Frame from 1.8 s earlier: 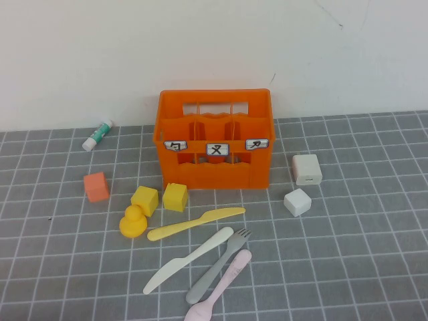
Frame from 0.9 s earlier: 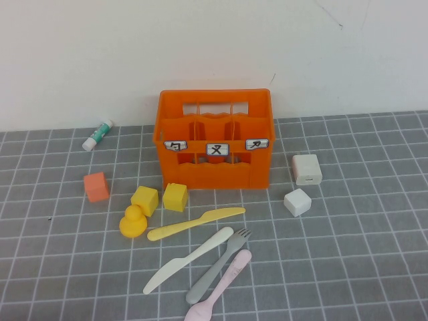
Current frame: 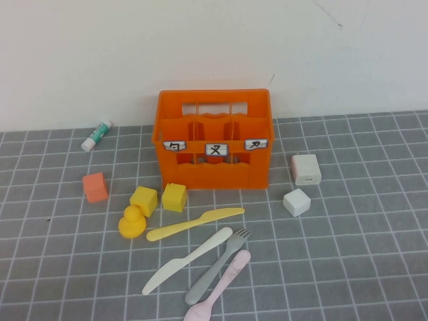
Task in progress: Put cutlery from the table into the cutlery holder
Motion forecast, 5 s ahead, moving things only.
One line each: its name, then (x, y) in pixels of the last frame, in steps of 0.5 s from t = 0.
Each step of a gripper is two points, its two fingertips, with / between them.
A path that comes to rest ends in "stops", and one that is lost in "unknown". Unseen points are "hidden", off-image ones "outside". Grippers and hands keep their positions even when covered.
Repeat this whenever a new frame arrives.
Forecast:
gray fork: (218, 265) (218, 265) (218, 265) (218, 265) (218, 265) (218, 265) (222, 259) (222, 238) (207, 166) (195, 102) (195, 77)
robot's left gripper: outside (46, 294)/(46, 294) (102, 270)/(103, 271) (181, 252)/(197, 269) (213, 254)/(229, 269) (223, 264)/(239, 277) (234, 269)/(239, 272) (235, 240)/(240, 243) (214, 163)/(220, 164) (197, 94)/(203, 95) (200, 75)/(206, 75)

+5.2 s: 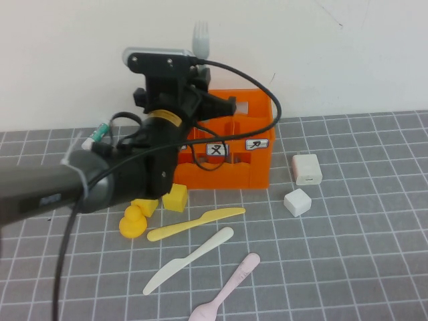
gray fork: (200, 75) (213, 142) (214, 146) (215, 150) (217, 154) stops
robot's left gripper: (210, 76)/(216, 76) (217, 103)/(238, 102) (195, 175)/(212, 180) (215, 277)/(226, 288) (243, 294)/(257, 310) (239, 286)/(253, 302) (237, 289)/(251, 305) (247, 292)/(249, 293) (264, 250)/(264, 250) (205, 240)/(223, 255) (186, 260)/(199, 271)

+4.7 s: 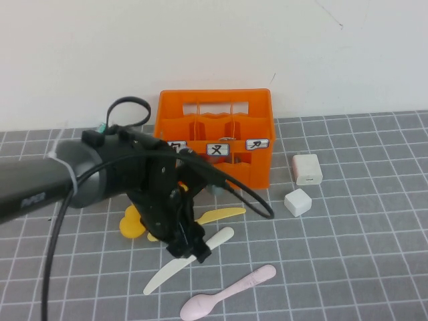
white knife: (188, 260) (185, 257) (187, 256) (191, 257) (191, 257) (192, 257) (194, 256) (195, 228) (191, 149) (183, 79) (209, 57)
robot's left gripper: (185, 242)/(202, 256) (188, 259)/(201, 270) (197, 260)/(202, 264) (200, 232)/(201, 233) (203, 243)/(222, 256) (209, 251)/(222, 261) (215, 254)/(220, 257) (214, 227)/(219, 231) (203, 136)/(209, 138) (173, 55)/(180, 55) (221, 48)/(228, 49)

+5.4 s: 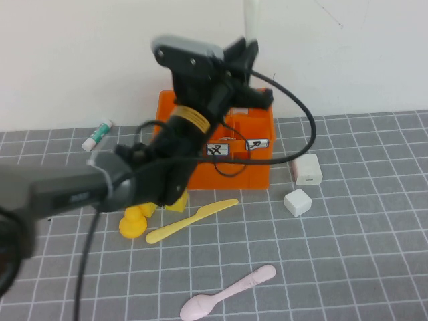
white knife: (249, 54) (245, 94) (240, 134) (239, 142) stops
yellow knife: (192, 220) (192, 220) (192, 220) (192, 220) (192, 220) (192, 220) (193, 220) (193, 220) (175, 179) (157, 138) (199, 97)
robot's left gripper: (256, 49)/(262, 49) (250, 83)/(262, 85) (237, 87)/(261, 93) (155, 178)/(163, 182) (174, 297)/(178, 304) (171, 223)/(177, 230) (169, 226)/(187, 243) (175, 237)/(183, 243) (151, 262)/(160, 269) (141, 185)/(154, 190) (189, 116)/(202, 118)

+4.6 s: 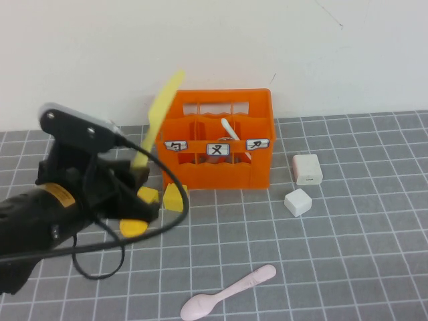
white knife: (239, 142) (239, 142) (239, 141) (240, 133) (240, 130) stops
yellow knife: (153, 130) (210, 89) (256, 61) (256, 76) (256, 89) (260, 132) stops
robot's left gripper: (140, 169)/(153, 172) (209, 109)/(222, 110) (257, 98)/(268, 100) (250, 113)/(260, 115) (246, 113)/(263, 116) (247, 91)/(265, 95) (192, 95)/(193, 95) (118, 176)/(118, 176) (47, 262)/(47, 262) outside outside

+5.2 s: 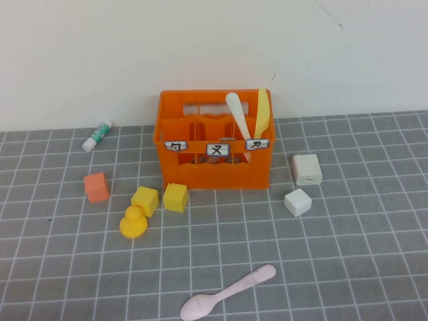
pink spoon: (227, 293) (227, 293) (227, 293) (227, 293) (227, 293) (227, 293) (227, 293) (227, 293) (224, 297) (200, 258) (144, 150)
robot's right gripper: outside outside outside outside outside (313, 261)/(313, 260) (264, 275)/(255, 262) (242, 303)/(226, 280) (235, 308)/(225, 292) (201, 282)/(199, 274) (131, 154)/(137, 148)

